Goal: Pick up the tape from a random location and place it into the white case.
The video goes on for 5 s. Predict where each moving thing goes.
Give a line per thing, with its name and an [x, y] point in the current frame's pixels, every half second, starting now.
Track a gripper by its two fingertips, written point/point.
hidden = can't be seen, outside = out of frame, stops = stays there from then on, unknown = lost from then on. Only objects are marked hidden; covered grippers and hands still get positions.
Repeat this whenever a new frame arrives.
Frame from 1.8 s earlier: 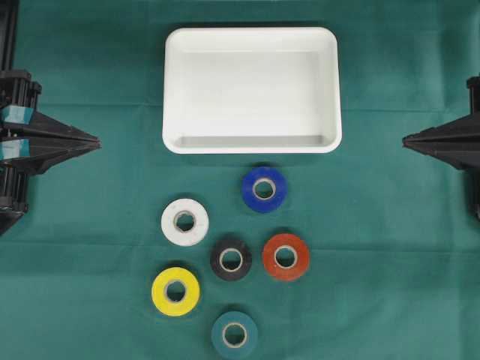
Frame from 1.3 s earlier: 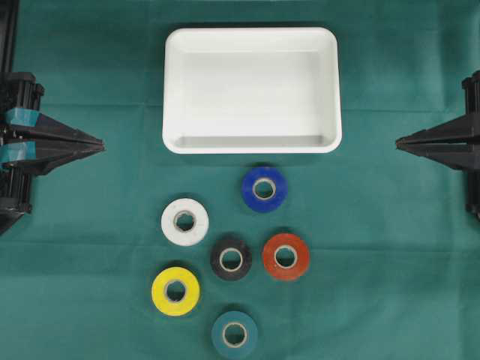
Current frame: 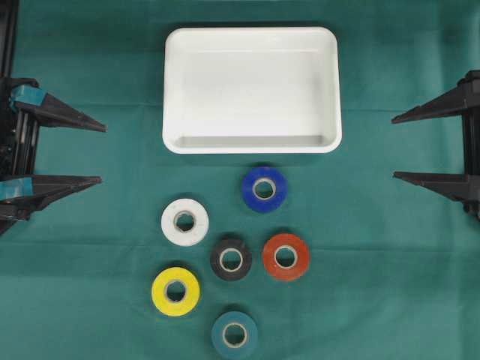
robot's left gripper: [106, 122]/[98, 191] [152, 125]/[145, 193] [219, 127]/[215, 196] [270, 127]/[267, 198] [282, 130]/[279, 200] [283, 144]/[280, 208] [282, 151]/[279, 213] [281, 151]/[279, 213] [281, 151]/[279, 213] [280, 157]/[278, 217] [278, 172]/[276, 227]
robot's right gripper: [402, 182]/[396, 115] [396, 183]/[390, 116] [394, 183]/[388, 117] [390, 185]/[384, 119] [390, 185]/[384, 119] [390, 185]/[384, 119] [387, 185]/[381, 120] stops

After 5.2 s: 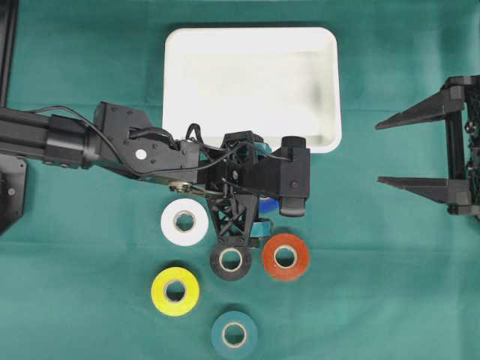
blue tape roll: [264, 189] [264, 189] [264, 189] [264, 189] [264, 189] [263, 188] [261, 183] [259, 169] [258, 158] [257, 156] [255, 138]
robot's left gripper: [276, 177]/[273, 230] [272, 185]/[270, 235] [271, 186]/[270, 234] [268, 188]/[268, 233] [267, 203]/[267, 214] [265, 202]/[265, 214] [267, 196]/[267, 208] [264, 181]/[264, 195] [258, 165]/[258, 181] stops

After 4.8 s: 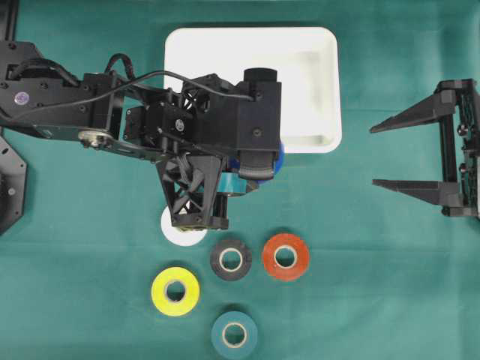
blue tape roll: [257, 156] [252, 108] [248, 62] [248, 32] [248, 31] [248, 31] [247, 36] [249, 57] [252, 74] [252, 82] [253, 90]
robot's left gripper: [258, 165]/[257, 181] [259, 145]/[259, 160] [253, 66]/[256, 80] [255, 43]/[258, 56] [255, 42]/[259, 55] [255, 43]/[259, 56] [255, 43]/[258, 56] [253, 64]/[256, 76] [264, 82]/[267, 93] [261, 92]/[265, 103] [257, 85]/[265, 111]

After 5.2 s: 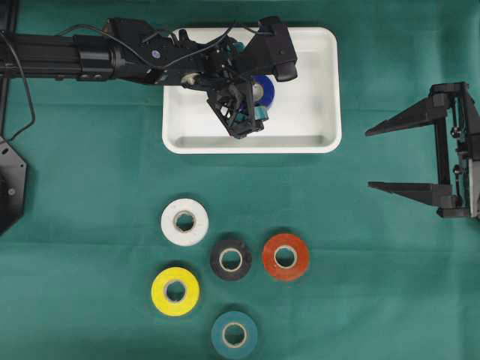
robot's left gripper: [255, 77]/[267, 119] [250, 72]/[263, 114] [247, 52]/[261, 99] [255, 116]/[259, 167] [205, 111]/[207, 169] [113, 98]/[113, 162] [106, 111]/[105, 170] stops
robot's right gripper: [374, 190]/[369, 128] [374, 190]/[369, 128] [374, 190]/[369, 127] [374, 189]/[369, 127] [377, 186]/[372, 122] [393, 182]/[387, 116] [392, 184]/[387, 119] [395, 198]/[386, 133] [401, 223]/[386, 158] [356, 240]/[340, 176] [302, 254]/[287, 190]

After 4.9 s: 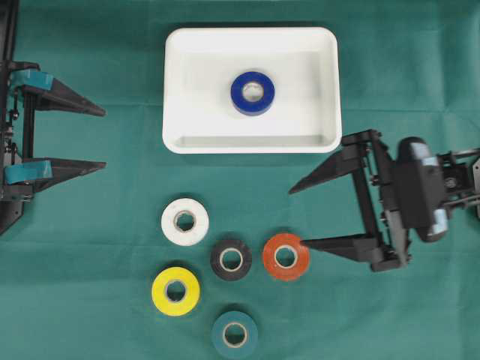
robot's right gripper: [308, 252]/[293, 188] [297, 255]/[284, 193] [289, 257]/[281, 200] [289, 256]/[282, 200] [289, 256]/[281, 200] [289, 256]/[281, 200] [286, 258]/[279, 205] [279, 262]/[273, 213] [277, 263]/[271, 216] [275, 252]/[272, 228] [275, 249]/[272, 232]

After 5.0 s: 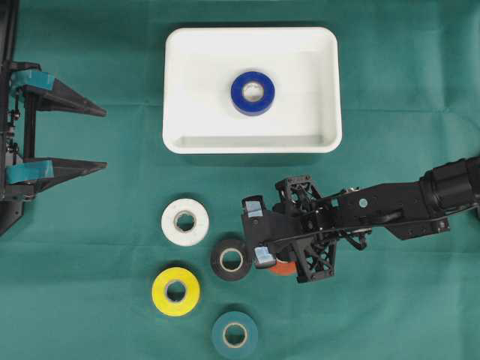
red tape roll: [284, 252] [289, 249] [294, 246] [300, 243] [305, 239] [305, 239] [305, 239] [302, 220] [300, 186] [303, 115] [308, 70]
robot's right gripper: [274, 249]/[272, 232] [280, 245]/[278, 227] [287, 240]/[284, 221] [297, 233]/[295, 212] [302, 231]/[299, 209] [302, 231]/[299, 209] [302, 230]/[299, 209] [300, 225]/[298, 204] [293, 178]/[293, 157] [294, 102]/[299, 82] [301, 61]/[308, 42]

